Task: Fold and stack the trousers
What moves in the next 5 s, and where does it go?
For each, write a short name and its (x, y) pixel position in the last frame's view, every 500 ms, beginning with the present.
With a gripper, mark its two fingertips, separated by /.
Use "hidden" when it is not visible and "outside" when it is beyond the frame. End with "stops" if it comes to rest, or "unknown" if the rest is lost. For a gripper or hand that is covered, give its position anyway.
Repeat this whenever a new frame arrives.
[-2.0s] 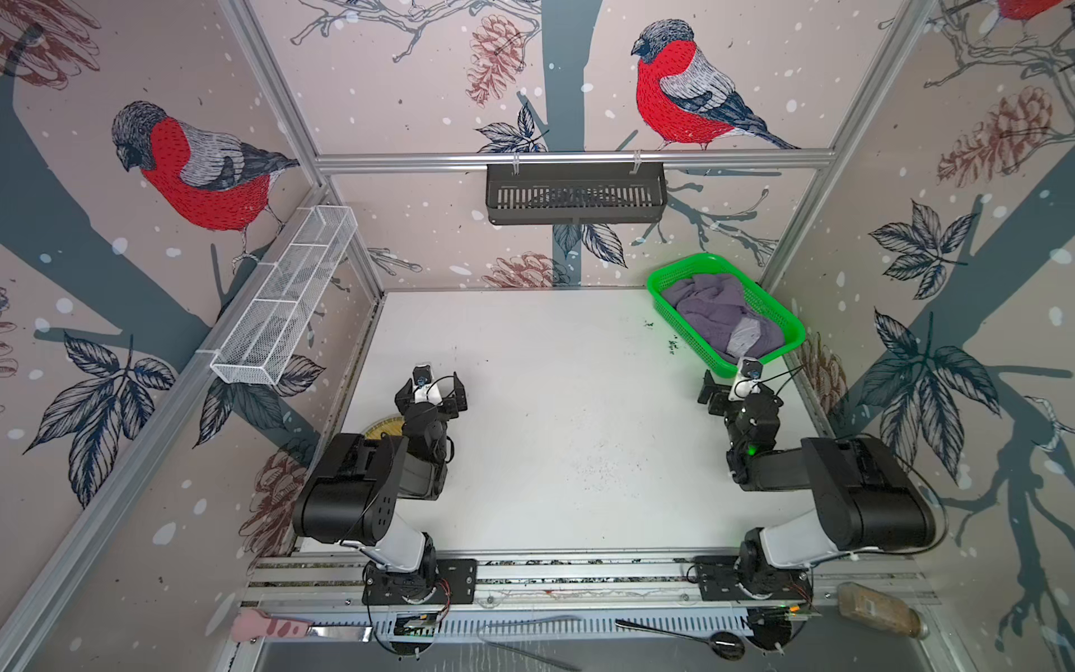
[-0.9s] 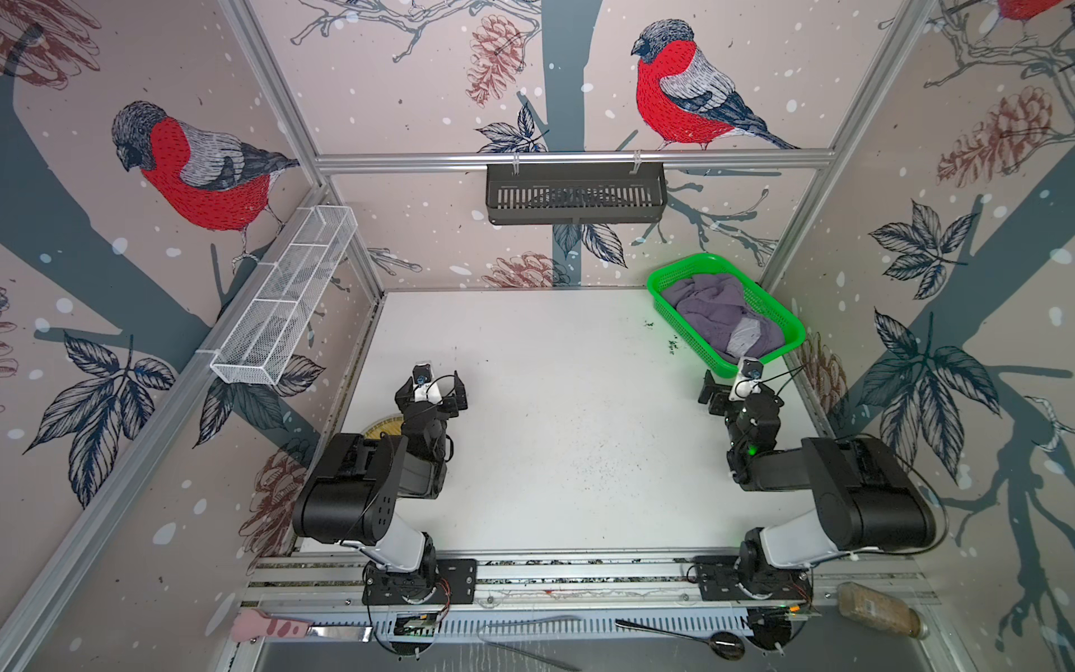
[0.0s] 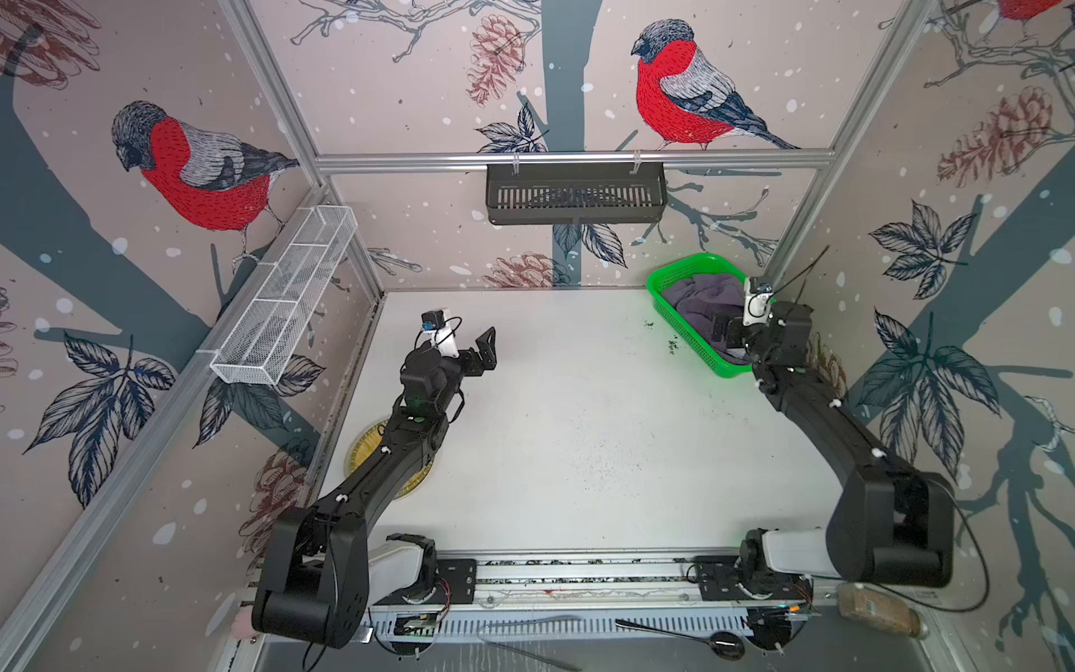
purple trousers: (722, 314) (722, 314) (722, 314) (722, 314) (721, 291) (687, 248) (612, 258) (596, 316) (580, 373) (568, 419) (568, 420)
robot's left gripper: (456, 331)/(493, 330) (490, 345)/(520, 345) (492, 350)/(522, 349) (493, 354)/(522, 352) (493, 354)/(523, 352) (490, 350)/(520, 348) (446, 344)/(482, 336) (478, 370)/(511, 364) (476, 401)/(509, 390) (482, 445)/(514, 430) (489, 426)/(518, 410)
robot's right gripper: (714, 311)/(758, 309) (723, 320)/(763, 319) (711, 315)/(747, 309) (696, 329)/(726, 322) (730, 300)/(736, 299) (712, 206)/(721, 204) (630, 274)/(637, 270) (569, 408)/(581, 405) (562, 397)/(591, 384) (630, 417)/(661, 416) (608, 427)/(635, 427)

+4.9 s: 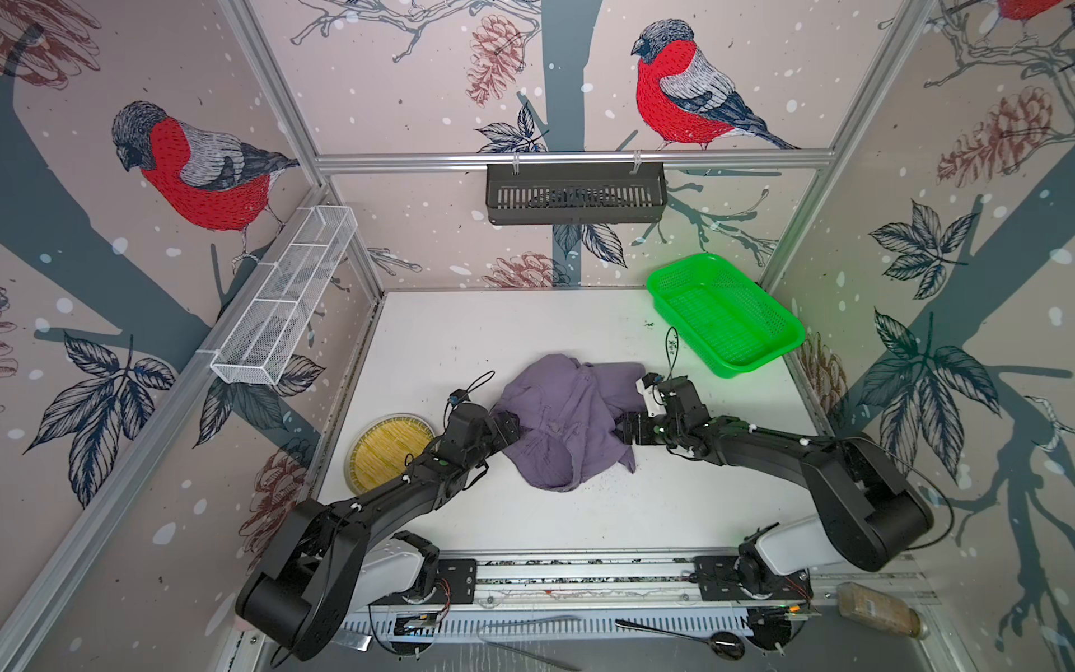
purple trousers: (568, 420) (568, 420) (568, 420) (568, 415) (569, 404) (571, 391) (596, 358) (587, 374) stops
robot's left gripper: (487, 434)/(517, 418) (477, 412)/(503, 397) (496, 417)/(508, 411) (497, 387)/(499, 386) (487, 376)/(489, 375) (484, 330)/(486, 330) (483, 262)/(485, 263) (436, 323)/(438, 322) (427, 321)/(429, 321) (394, 294)/(397, 294) (410, 287)/(412, 287)
robot's right gripper: (611, 427)/(638, 427) (613, 421)/(640, 420) (616, 418)/(644, 416) (634, 384)/(664, 382) (612, 382)/(633, 379) (667, 343)/(668, 343) (770, 311)/(772, 311) (761, 382)/(763, 383) (761, 400)/(763, 401) (805, 376)/(806, 377) (802, 401)/(803, 402)

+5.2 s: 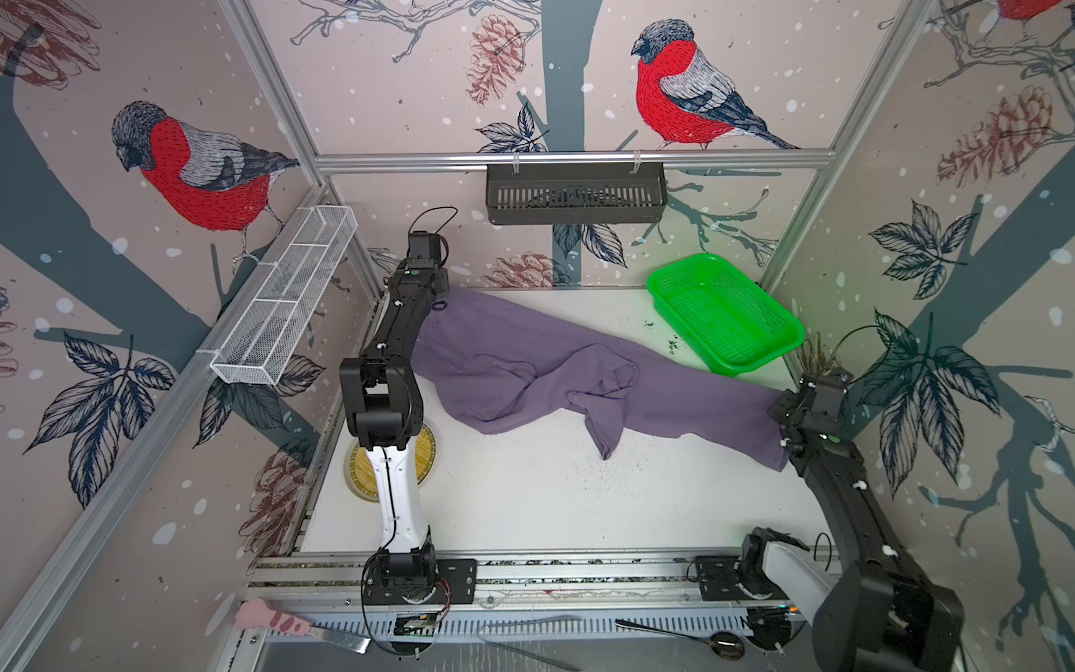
robot's left gripper: (422, 283)/(425, 283) (437, 286)/(439, 286) (440, 289)/(446, 289) (421, 271)/(454, 268) (405, 334)/(442, 326) (402, 376)/(436, 361) (405, 376)/(439, 362) (407, 382)/(441, 367) (405, 380)/(438, 366) (399, 374)/(428, 359) (408, 370)/(427, 360)
robot's right gripper: (798, 407)/(799, 408) (787, 415)/(790, 418) (785, 405)/(806, 421) (755, 371)/(786, 389) (652, 388)/(680, 393) (576, 410)/(603, 402) (573, 401)/(590, 393) (630, 382)/(631, 381) (699, 380)/(700, 380) (748, 354)/(749, 354) (693, 373)/(695, 372)

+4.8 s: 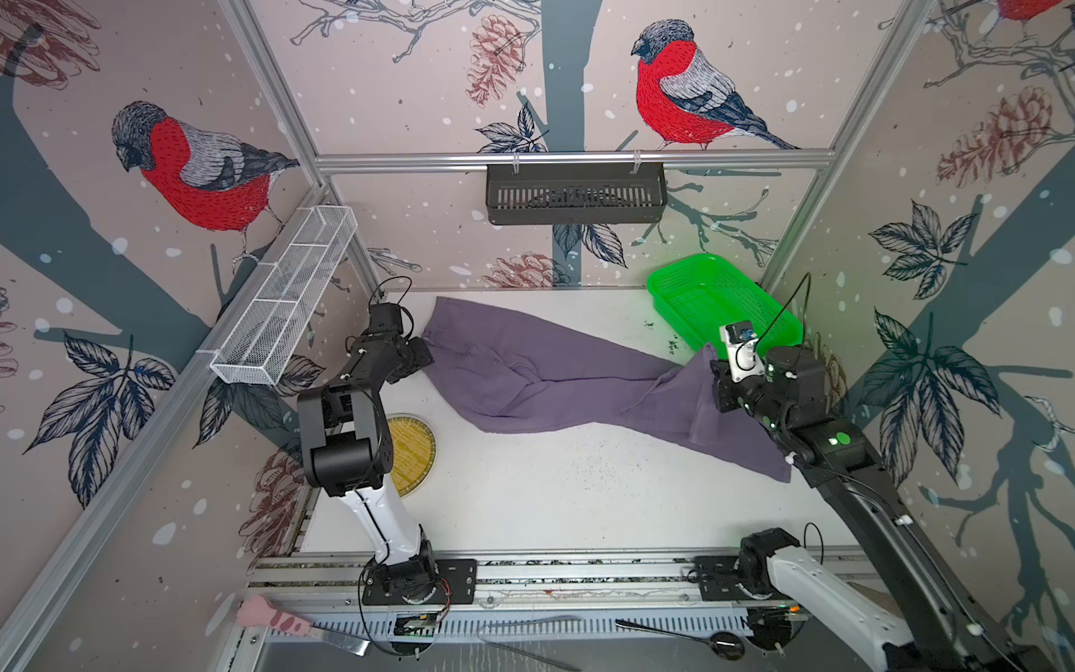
purple trousers: (593, 381) (593, 383) (592, 383) (589, 381) (587, 386) (588, 395) (590, 400) (590, 402) stops
robot's left gripper: (403, 370)/(426, 358) (419, 363)/(426, 359) (417, 350)/(418, 350) (404, 343)/(405, 343) (401, 343)/(402, 343) (399, 343)/(400, 342) (400, 341)/(402, 340) (405, 335)/(406, 335) (449, 331)/(450, 331) (486, 334)/(494, 333) (440, 321)/(463, 317)
robot's right gripper: (711, 363)/(715, 362) (674, 387)/(676, 385) (643, 450)/(644, 448) (715, 455)/(716, 453) (767, 453)/(768, 451) (740, 488)/(740, 484) (721, 489)/(724, 448) (650, 465)/(660, 423) (589, 445)/(608, 410) (596, 441)/(617, 409) (611, 420)/(639, 393)

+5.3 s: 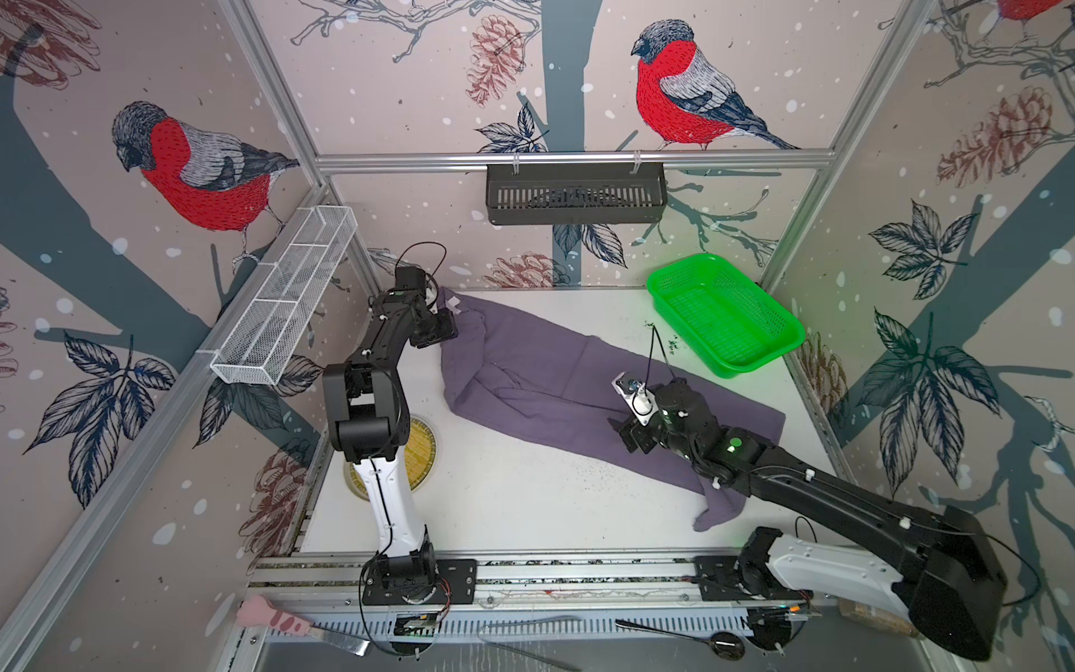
purple trousers: (600, 403) (600, 403) (599, 403) (595, 403) (586, 401) (577, 400) stops
robot's left gripper: (438, 339)/(456, 332) (445, 338)/(455, 334) (452, 338)/(453, 338) (436, 322)/(438, 321) (396, 352)/(398, 351) (374, 366)/(386, 363) (404, 363)/(428, 356) (456, 400)/(478, 391) (451, 411)/(474, 400) (437, 410)/(460, 397) (443, 417)/(462, 405)
robot's right gripper: (610, 419)/(637, 393) (609, 422)/(636, 396) (611, 421)/(639, 395) (613, 421)/(641, 396) (625, 420)/(654, 398) (641, 413)/(673, 395) (649, 406)/(683, 404) (696, 430)/(729, 454) (742, 468)/(765, 498) (747, 478)/(756, 490) (765, 468)/(765, 469)

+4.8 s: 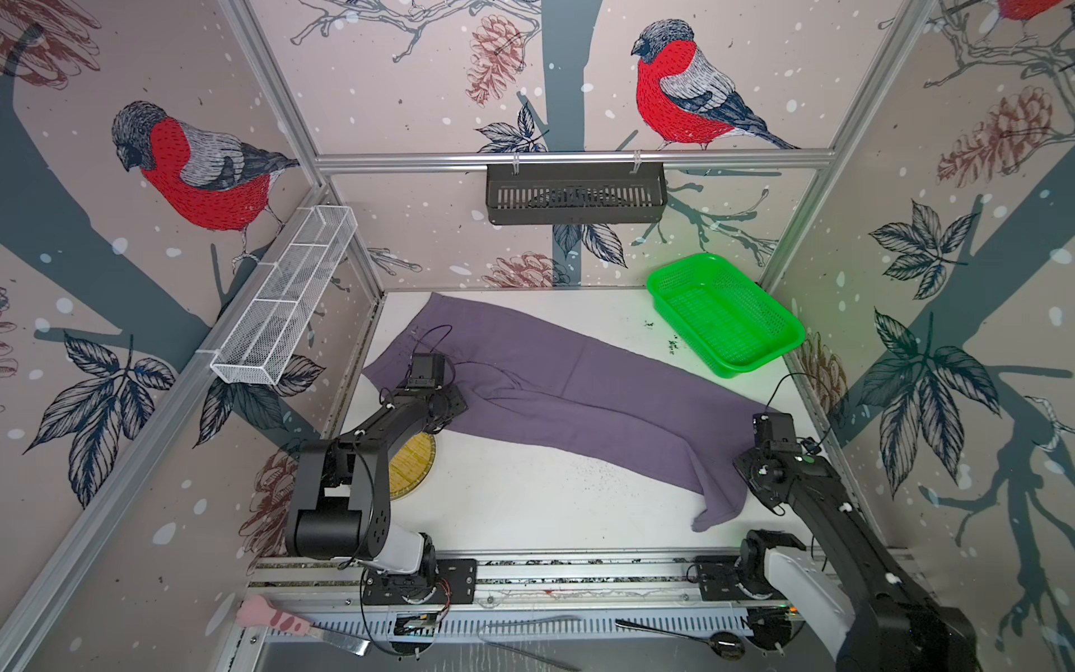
robot's left gripper: (439, 414)/(459, 403) (446, 424)/(464, 411) (457, 423)/(469, 414) (460, 422)/(461, 422) (458, 422)/(459, 422) (453, 423)/(453, 423) (441, 424)/(442, 423) (441, 425)/(442, 425) (433, 412)/(454, 403) (486, 392)/(506, 385) (493, 390)/(511, 384)
robot's right gripper: (753, 476)/(755, 478) (768, 468)/(769, 469) (753, 469)/(763, 483) (742, 469)/(765, 497) (735, 479)/(758, 505) (749, 474)/(750, 476) (764, 471)/(766, 473) (755, 478)/(763, 488) (755, 457)/(773, 477) (717, 425)/(740, 443) (702, 453)/(724, 471)

